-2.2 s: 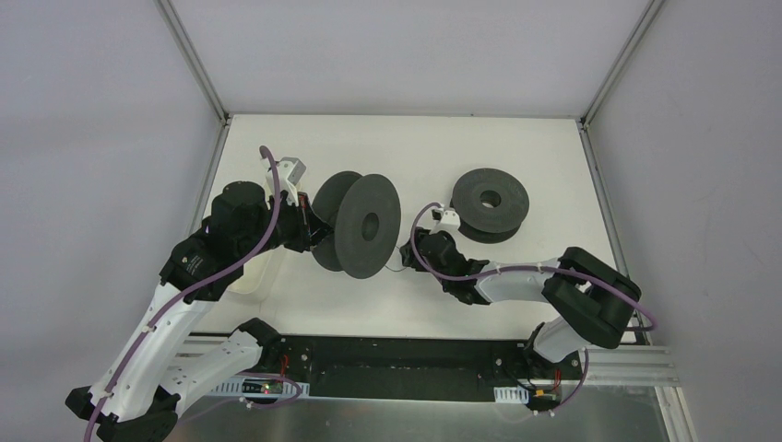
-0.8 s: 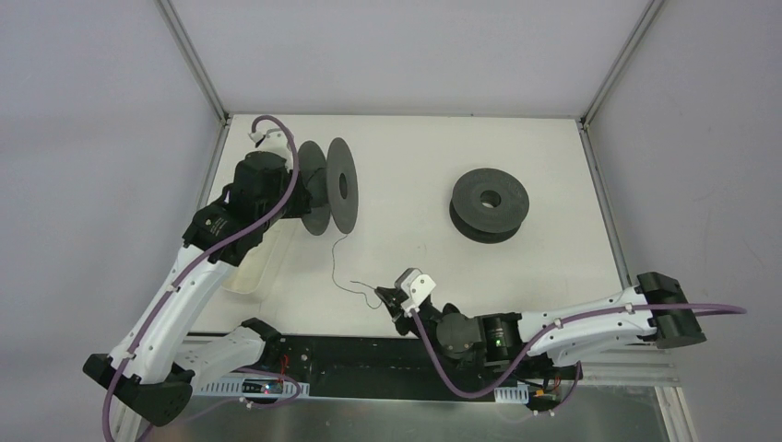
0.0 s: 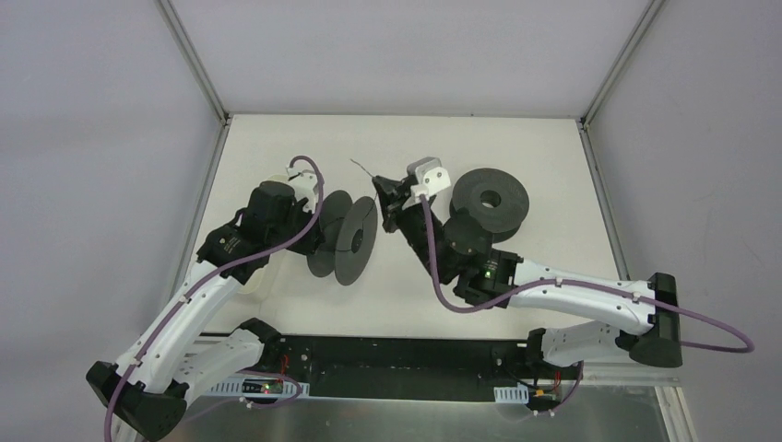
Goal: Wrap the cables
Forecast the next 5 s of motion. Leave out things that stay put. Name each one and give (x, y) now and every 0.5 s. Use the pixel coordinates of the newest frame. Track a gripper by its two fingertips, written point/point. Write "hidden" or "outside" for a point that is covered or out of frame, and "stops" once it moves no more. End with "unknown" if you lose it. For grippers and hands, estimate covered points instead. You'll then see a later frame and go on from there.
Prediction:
dark grey spool: (342, 237) (357, 256) (373, 238) (371, 210) (365, 197) (355, 201) (346, 216) (341, 228) (340, 231) (346, 230) (351, 230)
thin dark wire: (370, 199) (401, 183) (431, 212) (437, 221) (425, 239) (387, 253) (356, 244) (339, 218) (351, 197) (364, 210) (371, 210)
robot's left gripper: (324, 236)/(325, 237) (338, 251)/(338, 252) (347, 236)/(348, 237) (345, 209)/(345, 209) (345, 206)/(345, 206) (334, 212)/(334, 211) (326, 224)/(326, 224) (324, 232)/(324, 232) (321, 230)/(322, 230) (328, 221)/(328, 221) (336, 221)/(337, 221)
robot's right gripper: (374, 178)/(374, 178) (421, 145)/(421, 145) (464, 191)/(464, 191) (473, 211)/(473, 211) (442, 233)/(442, 233) (390, 263)/(390, 263) (343, 241)/(343, 241) (337, 206)/(337, 206) (360, 191)/(360, 191) (379, 199)/(379, 199) (388, 207)/(388, 207)

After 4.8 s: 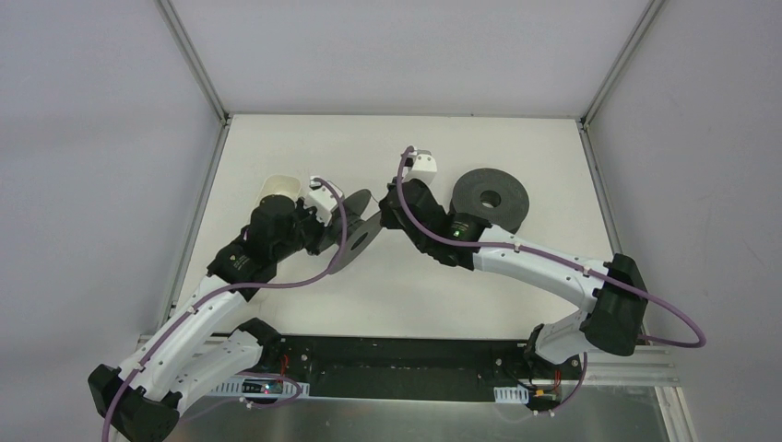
thin dark wire: (370, 208) (373, 214) (372, 220) (335, 260) (324, 260) (333, 269) (334, 273) (334, 270) (335, 262) (336, 242) (343, 227)
robot's right gripper: (383, 202)/(383, 202) (388, 210)/(388, 210) (388, 214)/(388, 214) (386, 214)/(386, 214) (397, 213)/(399, 214) (408, 224)/(415, 220) (360, 287)/(362, 275) (323, 295)/(321, 282) (321, 282)/(321, 282) (325, 234)/(325, 234) (343, 206)/(343, 206)

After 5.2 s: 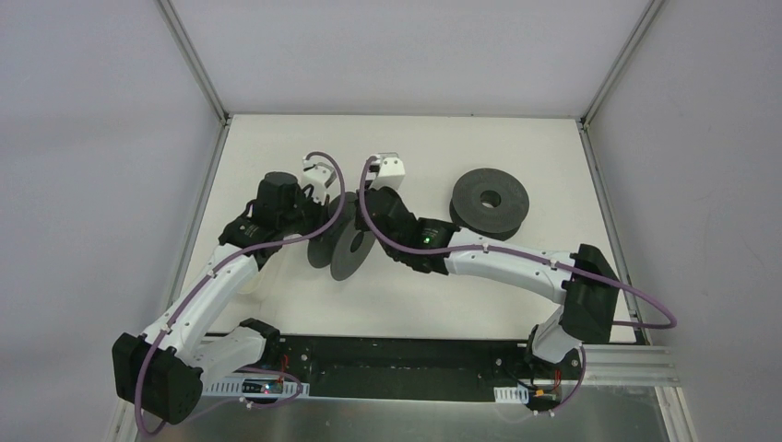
dark grey spool: (342, 236) (348, 229) (352, 226) (354, 227) (357, 226) (359, 228) (361, 231) (362, 230) (362, 230) (356, 223) (349, 207)
thin dark wire: (347, 223) (361, 218) (370, 216) (375, 216) (378, 216) hidden hidden hidden hidden hidden (370, 249)
robot's left gripper: (332, 220)/(332, 220) (346, 212)/(346, 213) (346, 210)/(347, 210) (353, 209)/(354, 209) (353, 209)/(354, 209) (354, 211)/(354, 212) (360, 217)/(360, 218) (360, 216)/(360, 217) (361, 216)/(361, 217) (344, 205)/(344, 205) (321, 171)/(321, 171)
robot's right gripper: (358, 199)/(358, 199) (374, 195)/(374, 195) (386, 203)/(386, 203) (387, 202)/(387, 202) (385, 205)/(385, 205) (383, 206)/(383, 206) (382, 211)/(382, 211) (382, 210)/(382, 211) (384, 210)/(384, 211) (401, 201)/(405, 203) (404, 243)/(412, 234)

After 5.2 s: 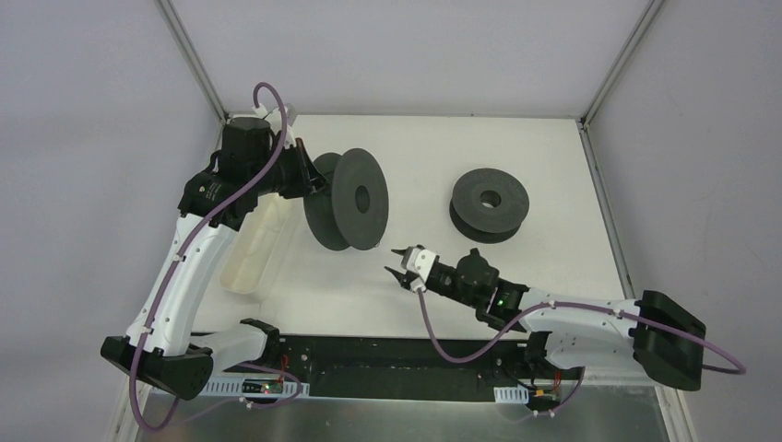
dark grey spool: (346, 199) (349, 200) (349, 201) (343, 195) (338, 192) (337, 207) (337, 218) (344, 224) (350, 226) (352, 231) (350, 234)
thin dark wire: (370, 249) (379, 250) (381, 250) (371, 264) (359, 278) (351, 254) (336, 230) (353, 210) (370, 203) (369, 217) (362, 227)
robot's left gripper: (328, 180)/(328, 180) (330, 183)/(331, 183) (331, 184)/(332, 184) (324, 176)/(324, 176) (317, 176)/(318, 176) (319, 190)/(319, 190) (324, 201)/(324, 201) (330, 207)/(330, 207) (346, 209)/(346, 209) (348, 217)/(348, 217) (348, 216)/(349, 217)
robot's right gripper: (385, 265)/(390, 251) (372, 255)/(378, 240) (377, 241)/(377, 241) (367, 297)/(367, 297) (350, 319)/(350, 319) (353, 267)/(353, 267) (330, 226)/(330, 226) (360, 181)/(360, 181) (374, 184)/(374, 184) (381, 207)/(381, 207) (371, 215)/(371, 215)

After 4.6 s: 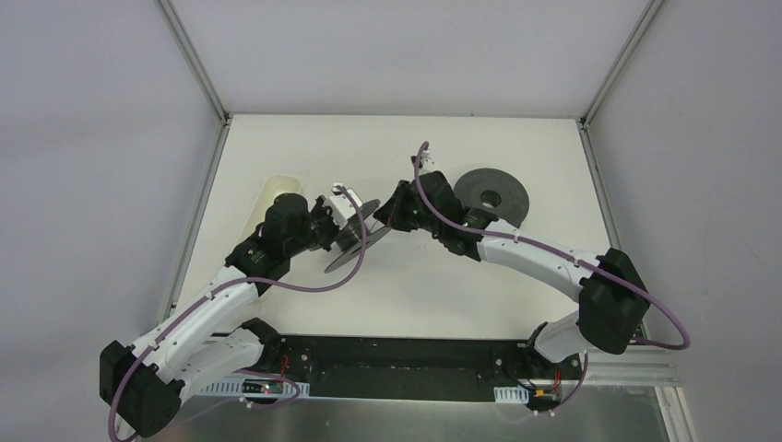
thin dark wire: (368, 223) (360, 228) (357, 233) stops

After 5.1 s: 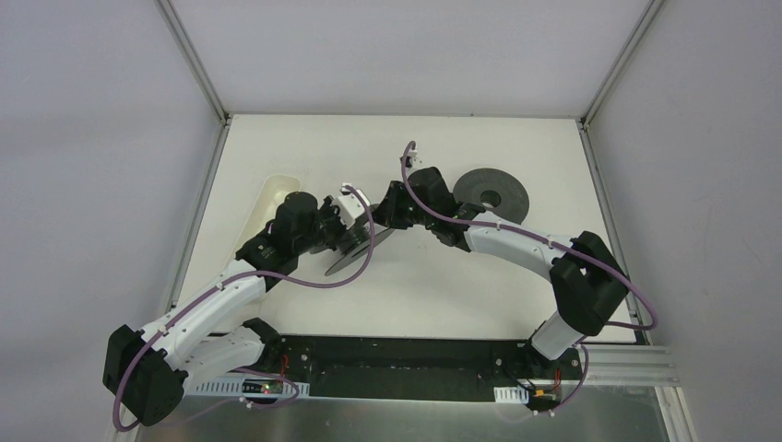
dark grey spool: (353, 237) (352, 237) (353, 233) (356, 221) (378, 200) (385, 199) (379, 202) (374, 205) (369, 208) (371, 208) (385, 212)
robot's left gripper: (353, 218)/(354, 218) (353, 218)/(353, 218) (353, 215)/(353, 215) (354, 194)/(354, 194) (367, 179)/(368, 179) (371, 185)/(372, 185) (362, 190)/(365, 189) (358, 194)/(362, 193) (350, 197)/(355, 195) (353, 196)/(357, 195) (373, 200)/(376, 198)
robot's right gripper: (369, 217)/(371, 217) (372, 214)/(376, 214) (390, 203)/(399, 204) (401, 205)/(425, 208) (407, 210)/(434, 213) (408, 212)/(435, 216) (410, 213)/(437, 216) (412, 212)/(439, 215) (411, 212)/(438, 215) (402, 218)/(429, 222) (379, 216)/(409, 214)

